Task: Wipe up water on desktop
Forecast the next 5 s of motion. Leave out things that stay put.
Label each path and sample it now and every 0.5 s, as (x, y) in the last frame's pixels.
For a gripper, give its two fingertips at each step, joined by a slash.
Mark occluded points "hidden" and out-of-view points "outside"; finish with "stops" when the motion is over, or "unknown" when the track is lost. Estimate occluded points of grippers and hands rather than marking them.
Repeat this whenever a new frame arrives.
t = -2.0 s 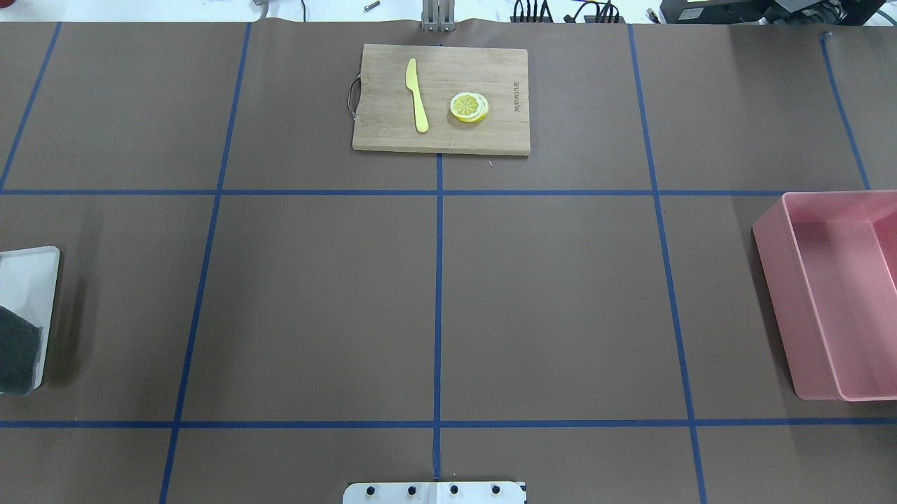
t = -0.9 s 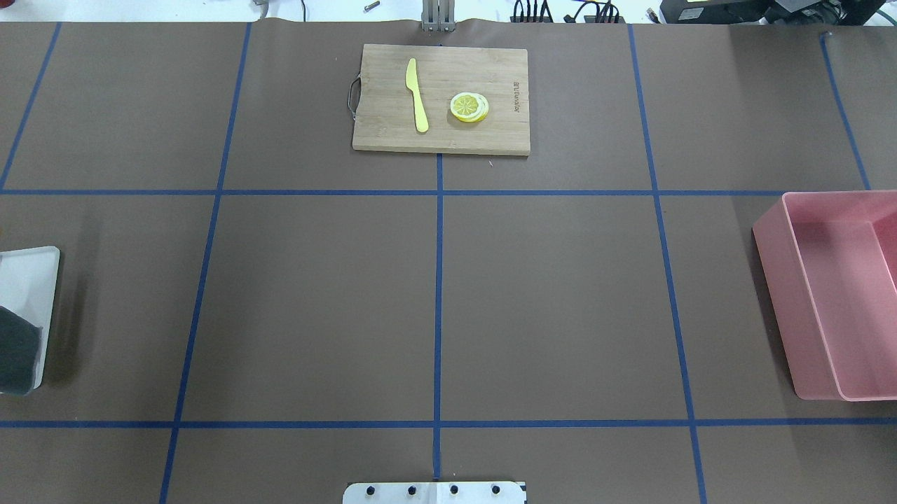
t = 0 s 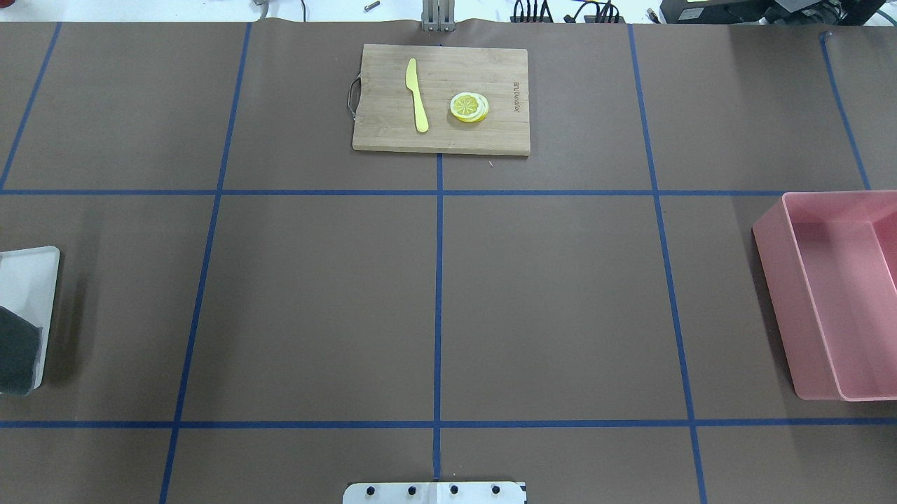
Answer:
dark grey cloth: (14, 350) (14, 350) (14, 350) (14, 350) (13, 349) (14, 342) (17, 332) (32, 314) (97, 266) (249, 252) (351, 242)
robot's left gripper: outside outside outside outside outside outside outside outside (90, 212)/(92, 212) (260, 210)/(262, 209) (339, 198)/(341, 197)
robot's right gripper: outside outside outside outside outside outside outside outside outside (862, 181)/outside (718, 186)/(767, 188)

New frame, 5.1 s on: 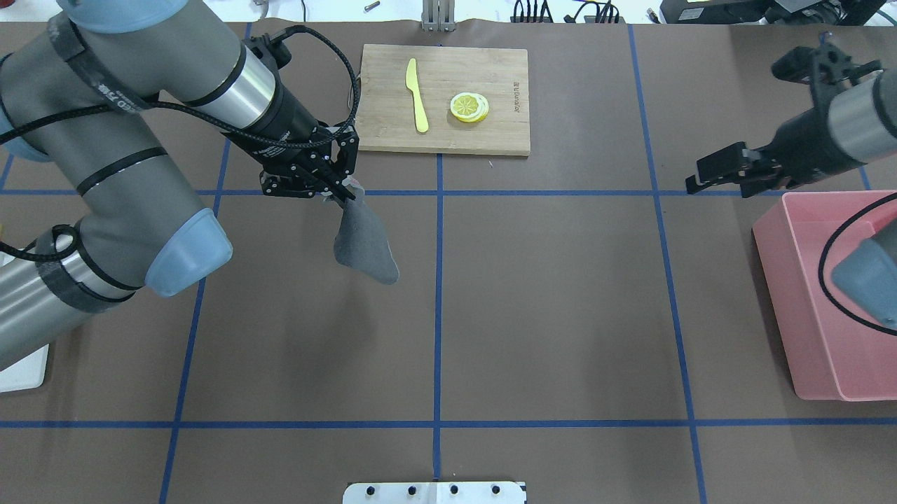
dark grey cloth: (364, 239) (385, 228) (422, 210) (459, 197) (479, 214) (482, 216) (482, 219) (479, 216) (485, 230) (507, 287) (550, 326)
robot's left gripper: (349, 195)/(351, 194) (393, 170)/(394, 168) (437, 155)/(438, 153) (455, 167)/(456, 165) (467, 175)/(469, 173) (471, 175)/(473, 173) (473, 174)/(474, 172) (472, 176)/(478, 169) (445, 186)/(487, 138) (391, 146)/(433, 88) (362, 138)/(402, 79)
robot's right gripper: (688, 189)/(738, 193) (576, 210)/(629, 218) (500, 227)/(556, 234) (460, 235)/(517, 230) (454, 230)/(512, 222) (459, 229)/(500, 223) (477, 226)/(480, 225) (478, 225)/(481, 225) (501, 233)/(504, 232) (510, 293)/(513, 293) (548, 331)/(551, 332)

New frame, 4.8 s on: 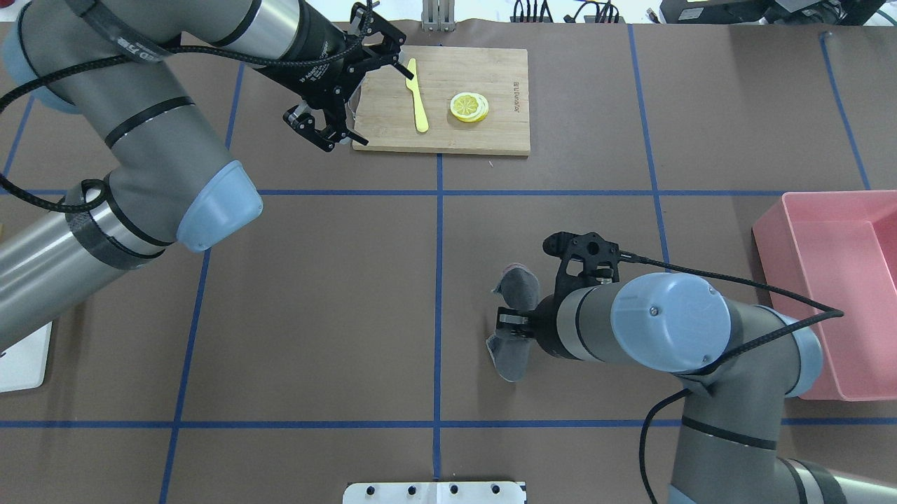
dark grey cloth: (513, 323) (608, 328) (641, 325) (566, 328) (529, 332) (615, 323) (645, 319) (573, 336) (527, 353) (647, 327) (732, 274)
robot's left gripper: (367, 137)/(408, 78) (358, 140)/(398, 81) (336, 133)/(376, 74) (220, 112)/(262, 61) (93, 110)/(143, 78) outside/(28, 99) outside outside outside outside outside
robot's right gripper: (515, 325)/(518, 326) (632, 326)/(635, 326) (637, 320)/(640, 320) (520, 335)/(523, 336) (495, 332)/(498, 333) (651, 316)/(653, 317) (645, 317)/(648, 318) (495, 345)/(497, 345) (516, 346)/(519, 347) (661, 322)/(664, 322) (777, 254)/(781, 254)

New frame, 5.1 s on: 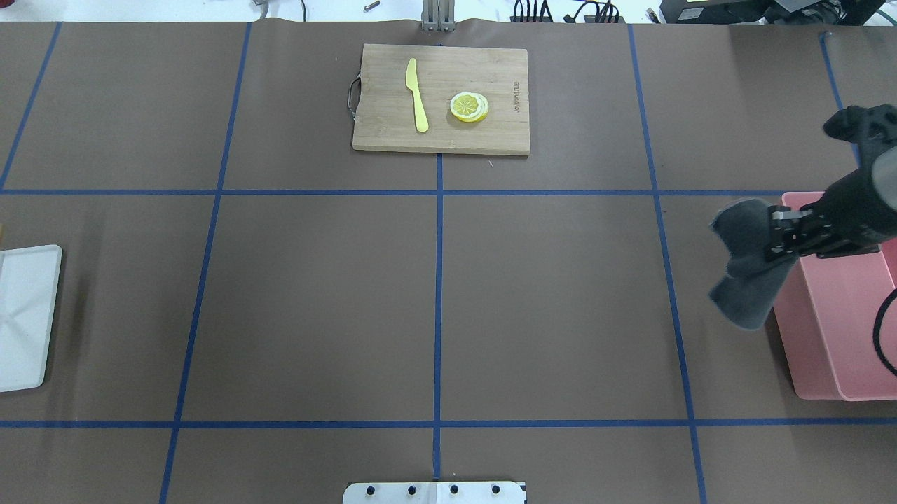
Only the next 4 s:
dark grey cloth: (750, 262) (787, 270) (824, 279) (855, 286) stops
robot's right gripper: (812, 244)/(815, 245) outside outside outside outside outside outside stops

